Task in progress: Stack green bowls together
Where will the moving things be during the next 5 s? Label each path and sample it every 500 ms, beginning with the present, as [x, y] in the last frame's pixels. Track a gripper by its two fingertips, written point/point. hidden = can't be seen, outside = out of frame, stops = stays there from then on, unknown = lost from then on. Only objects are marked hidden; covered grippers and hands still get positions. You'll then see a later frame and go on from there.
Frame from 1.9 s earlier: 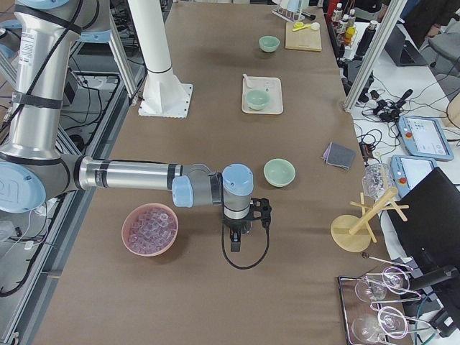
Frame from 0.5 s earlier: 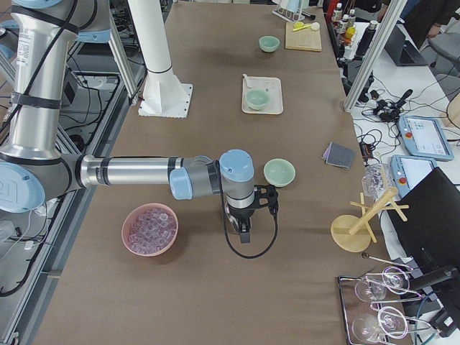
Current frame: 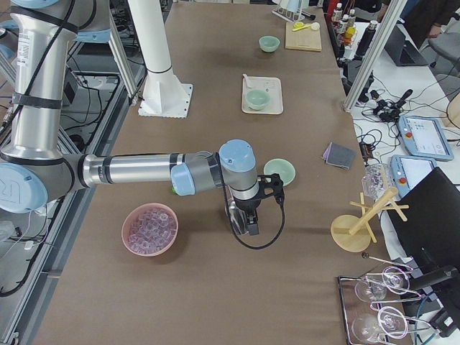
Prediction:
green bowl: [269, 44] [269, 44] [269, 44] [269, 44] [269, 44] [269, 44] [269, 43] [269, 43] [269, 47] [266, 59] [264, 70]
robot's left gripper: outside outside [274, 10]/[274, 16] [272, 26]/[272, 31] [271, 32]/[270, 37] [269, 35]/[269, 38] [268, 36]/[268, 37] [268, 36]/[268, 37] [271, 33]/[271, 34] [270, 45]/[270, 45] [261, 63]/[261, 64]
robot's right gripper: [251, 208]/[255, 232] [261, 199]/[263, 223] [262, 194]/[264, 218] stops

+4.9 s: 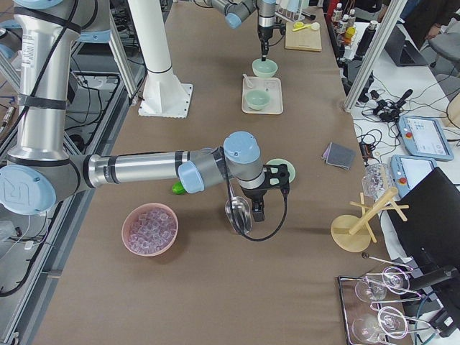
green bowl: [264, 68] [261, 77] [258, 87] [256, 94] [257, 96] stops
robot's left gripper: [262, 61]/[262, 61] [259, 75]/[259, 75] [255, 81]/[255, 82] [253, 84]/[253, 84] [255, 86]/[255, 87] [257, 85]/[257, 88] [263, 70]/[264, 78] [271, 39]/[269, 46] [274, 15]/[271, 21] [268, 13]/[266, 20] [268, 13]/[266, 20]
robot's right gripper: [261, 194]/[262, 218] [261, 194]/[262, 218] [260, 194]/[262, 218] [260, 195]/[261, 219] [260, 195]/[261, 219] [260, 195]/[261, 219] [266, 188]/[267, 212] [278, 166]/[277, 187] [280, 158]/[279, 176] [280, 169]/[278, 183] [282, 177]/[280, 188]

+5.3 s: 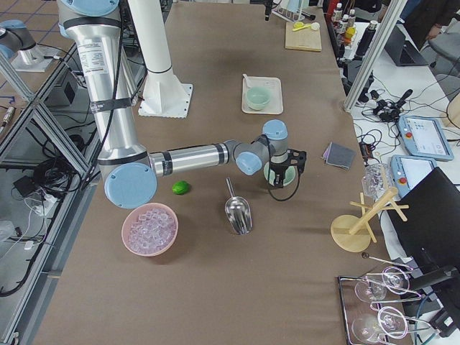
green bowl: [279, 172] [279, 172] [279, 172] [278, 172] [280, 149] [277, 120] [268, 99] [258, 90] stops
robot's right gripper: [283, 178]/[281, 188] [281, 182]/[279, 188] [278, 184]/[277, 189] [276, 185]/[276, 185] [279, 164]/[279, 165] [275, 126]/[275, 127] [265, 105]/[264, 106] [255, 98]/[254, 98] stops

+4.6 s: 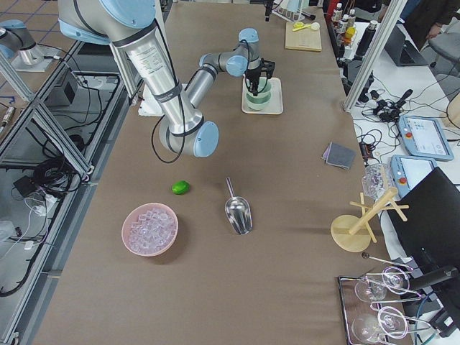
robot's left gripper: [268, 14]/[266, 20] [268, 14]/[266, 20] [268, 14]/[266, 20] [268, 14]/[266, 21] [268, 14]/[266, 21] [268, 14]/[266, 21] [264, 14]/[262, 20] [262, 11]/[260, 17] outside/[255, 6] outside outside
robot's right gripper: [256, 95]/[255, 96] [256, 97]/[256, 97] [257, 98]/[257, 99] [256, 101]/[256, 102] [256, 99]/[255, 103] [264, 91]/[260, 103] [281, 105]/[278, 119] [289, 135]/[291, 152] [278, 171]/[283, 191] [256, 195]/[258, 219] [238, 213]/[237, 237]

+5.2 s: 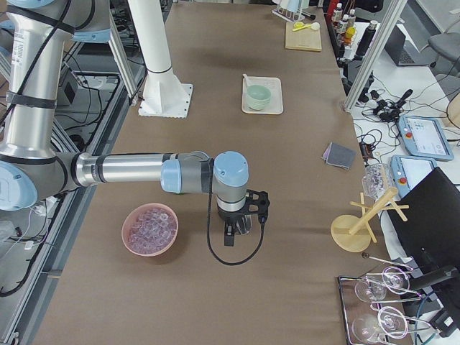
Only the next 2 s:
robot's right gripper: [233, 217]/[231, 242] [228, 220]/[225, 245] stops

